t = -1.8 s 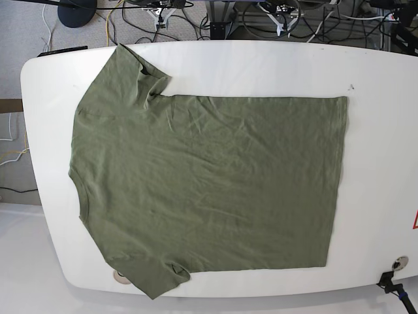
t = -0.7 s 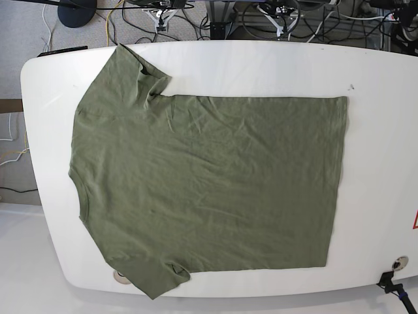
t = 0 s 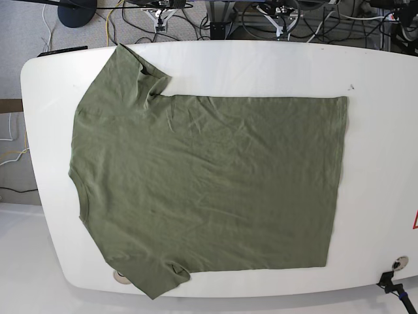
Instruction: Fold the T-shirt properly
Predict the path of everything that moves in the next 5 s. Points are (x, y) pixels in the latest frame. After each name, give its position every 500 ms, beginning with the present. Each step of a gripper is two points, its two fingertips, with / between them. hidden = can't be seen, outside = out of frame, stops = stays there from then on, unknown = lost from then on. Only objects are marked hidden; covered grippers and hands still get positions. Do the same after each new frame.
robot's left gripper: (278, 17)/(277, 17) (277, 16)/(276, 16) (280, 6)/(280, 6) (280, 5)/(280, 5) (288, 5)/(276, 4) outside outside (324, 43)/(308, 41) (337, 89)/(321, 88) (374, 111)/(354, 115) (373, 112)/(354, 116)
robot's right gripper: (167, 8)/(166, 8) (167, 8)/(167, 8) outside outside outside outside outside (152, 29)/(137, 30) (132, 74)/(120, 71) (120, 76)/(110, 65) (108, 75)/(99, 63)

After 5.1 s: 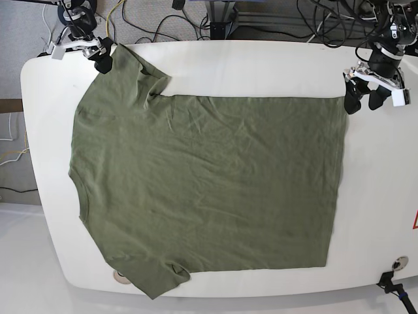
olive green T-shirt: (199, 179) (199, 179) (199, 179) (199, 179) (199, 179) (199, 179) (199, 179) (199, 179) (200, 174) (207, 152) (206, 163)
robot's left gripper: (373, 112)/(354, 115) (372, 111)/(351, 113) (372, 111)/(351, 113) (372, 111)/(351, 114) (372, 110)/(351, 113) (373, 96)/(356, 103) (347, 109)/(330, 112) (340, 116)/(335, 117) (336, 104)/(336, 104) (350, 78)/(350, 78) (340, 125)/(340, 125)
robot's right gripper: (105, 74)/(96, 62) (120, 70)/(111, 59) (132, 68)/(123, 57) (137, 70)/(132, 64) (132, 68)/(132, 67) (132, 68)/(132, 67) (132, 68)/(132, 68) (133, 68)/(132, 68) (136, 64)/(136, 64) (138, 45)/(138, 44) (122, 116)/(122, 116)

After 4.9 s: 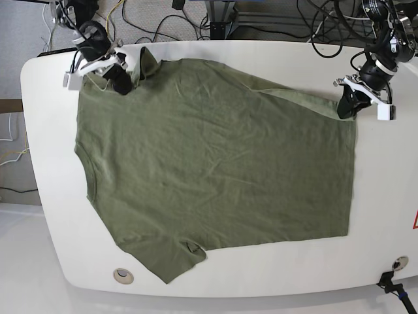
olive green T-shirt: (205, 160) (209, 174) (211, 183) (213, 188) (214, 191) stops
robot's left gripper: (344, 121)/(344, 121) (343, 146)/(343, 146) (351, 169)/(350, 169) (358, 179)/(358, 179) (359, 189)/(359, 189) (392, 201)/(369, 206) (408, 178)/(381, 177) (405, 170)/(378, 169) (403, 159)/(378, 159) (376, 164)/(351, 163) (362, 161)/(346, 161)
robot's right gripper: (126, 98)/(126, 98) (122, 153)/(122, 153) (124, 180)/(124, 179) (121, 192)/(121, 192) (123, 199)/(123, 198) (120, 219)/(104, 208) (99, 160)/(75, 159) (110, 150)/(87, 151) (103, 145)/(98, 145) stops

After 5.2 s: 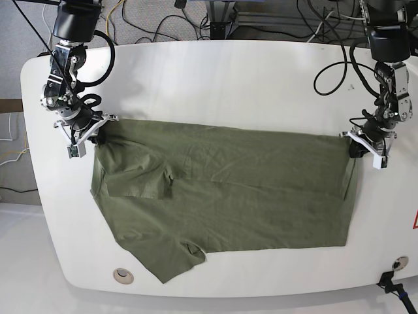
olive green T-shirt: (215, 192) (212, 150) (213, 122) (218, 115) stops
robot's left gripper: (355, 159)/(354, 159) (350, 122)/(349, 121) (351, 78)/(350, 78) (363, 72)/(362, 71) (396, 76)/(372, 69) (399, 159)/(373, 153) (383, 182)/(361, 182) (370, 175)/(349, 175) stops
robot's right gripper: (102, 143)/(101, 143) (103, 101)/(101, 102) (93, 71)/(92, 71) (96, 69)/(94, 69) (95, 73)/(93, 74) (100, 106)/(81, 110) (95, 149)/(76, 151) (92, 177)/(75, 176) (106, 211)/(89, 207) (135, 224)/(119, 222) (151, 212)/(135, 209)

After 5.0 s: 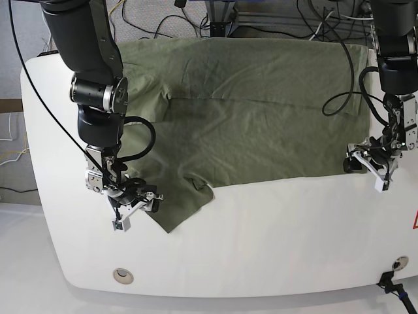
olive green T-shirt: (219, 117) (219, 117) (219, 117) (220, 114) (222, 110) (223, 99) (221, 90) (220, 88) (218, 84) stops
robot's left gripper: (369, 173)/(348, 173) (369, 173)/(348, 173) (359, 173)/(359, 173) (354, 176)/(353, 176) (370, 174)/(370, 174) (377, 157)/(377, 157) (381, 138)/(381, 138) (380, 131)/(379, 131) (370, 109)/(369, 109) (385, 117)/(362, 108) (354, 129)/(336, 120)
robot's right gripper: (151, 212)/(135, 209) (150, 210)/(148, 210) (150, 210)/(149, 210) (135, 203)/(134, 203) (122, 181)/(121, 181) (114, 148)/(113, 149) (114, 118)/(114, 118) (118, 115)/(117, 115) (122, 92)/(122, 92) (122, 93)/(103, 102) (144, 127)/(126, 135)

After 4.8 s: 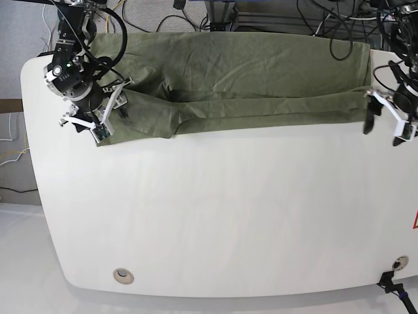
olive green T-shirt: (219, 83) (219, 83) (216, 109) (213, 125) (212, 124) (212, 124) (212, 124) (211, 123) (212, 119) stops
robot's left gripper: (390, 145)/(364, 134) (326, 99)/(326, 99) (327, 112)/(327, 112) (321, 133)/(321, 133) (322, 140)/(322, 140) (322, 140)/(322, 140) (321, 136)/(321, 136) (321, 136)/(321, 136) (322, 134)/(322, 134) (322, 134)/(322, 134) (335, 147)/(333, 146)
robot's right gripper: (124, 121)/(104, 131) (139, 106)/(139, 106) (132, 120)/(132, 120) (128, 138)/(128, 138) (118, 170)/(98, 176) (117, 154)/(105, 157) (119, 162)/(118, 162) (132, 123)/(131, 124) (126, 101)/(126, 102) (140, 97)/(122, 116) (146, 134)/(146, 134)

